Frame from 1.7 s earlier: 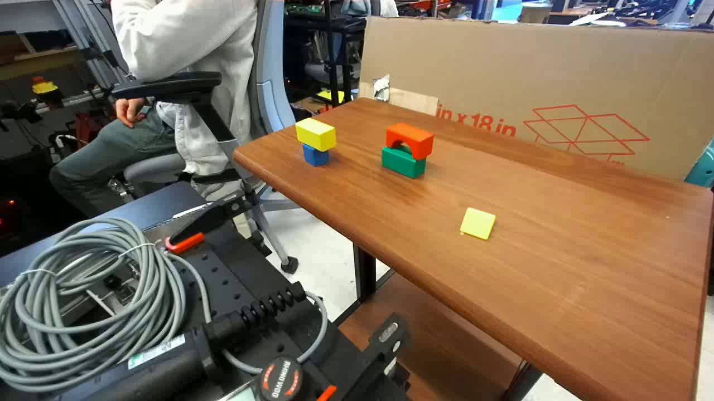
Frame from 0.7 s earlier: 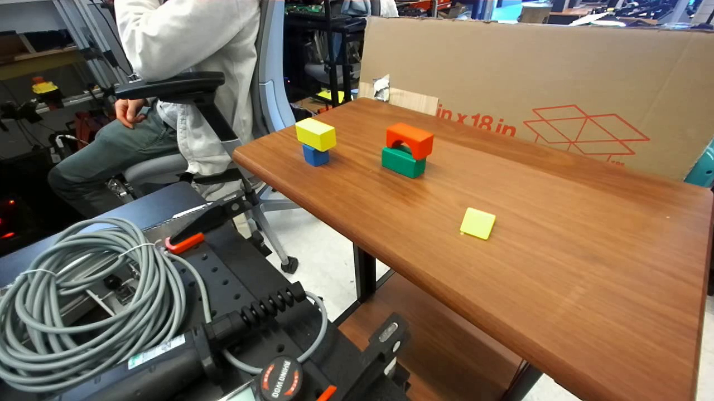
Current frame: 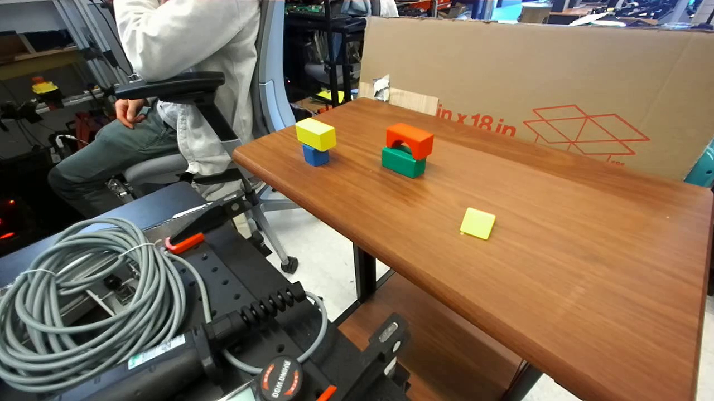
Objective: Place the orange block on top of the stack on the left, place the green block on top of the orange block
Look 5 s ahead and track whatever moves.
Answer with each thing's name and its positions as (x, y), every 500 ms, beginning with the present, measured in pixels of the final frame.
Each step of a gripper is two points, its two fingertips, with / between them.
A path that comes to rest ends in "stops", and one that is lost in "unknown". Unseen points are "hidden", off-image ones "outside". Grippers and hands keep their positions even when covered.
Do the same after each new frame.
orange arch block: (409, 140) (409, 140) (409, 140) (409, 140) (409, 140) (409, 140) (409, 140) (409, 140) (407, 138) (388, 124) (349, 96)
gripper: outside outside (386, 27)/(303, 24) (414, 112)/(344, 93) (429, 128)/(370, 109) (425, 135)/(376, 117) (426, 134)/(382, 118) (433, 141)/(389, 125) (425, 148)/(395, 137) (413, 136)/(381, 126) (367, 99)/(332, 93)

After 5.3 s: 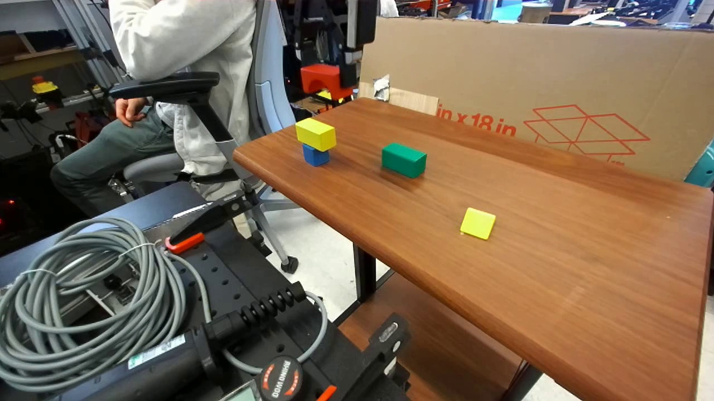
orange arch block: (326, 80) (314, 88) (310, 102) (313, 112) (315, 116) stops
green rectangular block: (404, 160) (404, 160) (404, 160) (404, 160) (404, 160) (404, 160) (404, 160) (404, 160) (404, 160) (402, 159) (398, 146)
gripper: (349, 86)/(315, 82) (331, 90)/(301, 86) (328, 108)/(300, 102) (330, 121)/(302, 113) (341, 114)/(303, 105) (396, 99)/(345, 94) (433, 132)/(376, 123) (435, 153)/(380, 141) (429, 161)/(377, 147) (420, 164)/(383, 153) (419, 157)/(384, 147)

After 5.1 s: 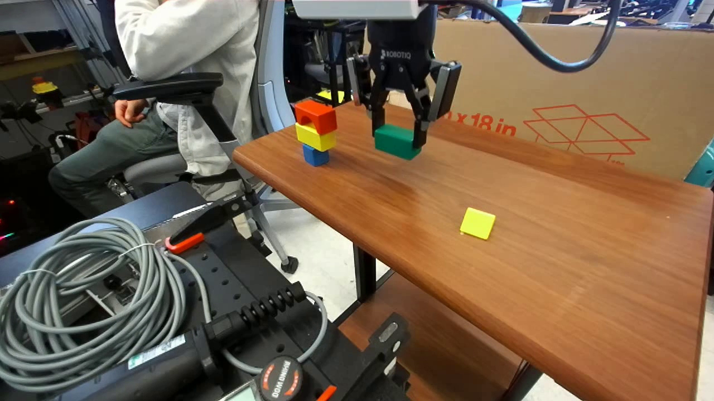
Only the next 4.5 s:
green rectangular block: (397, 141) (385, 82) (350, 66) (329, 66) (313, 70) (312, 82) (314, 91) (314, 96) stops
gripper: (417, 147)/(380, 138) (407, 84)/(367, 77) (369, 64)/(334, 58) (336, 65)/(305, 59) (323, 68)/(296, 62) (326, 85)/(302, 79) (325, 90)/(303, 84) (324, 97)/(303, 91) (328, 93)/(302, 86) (335, 72)/(294, 69)

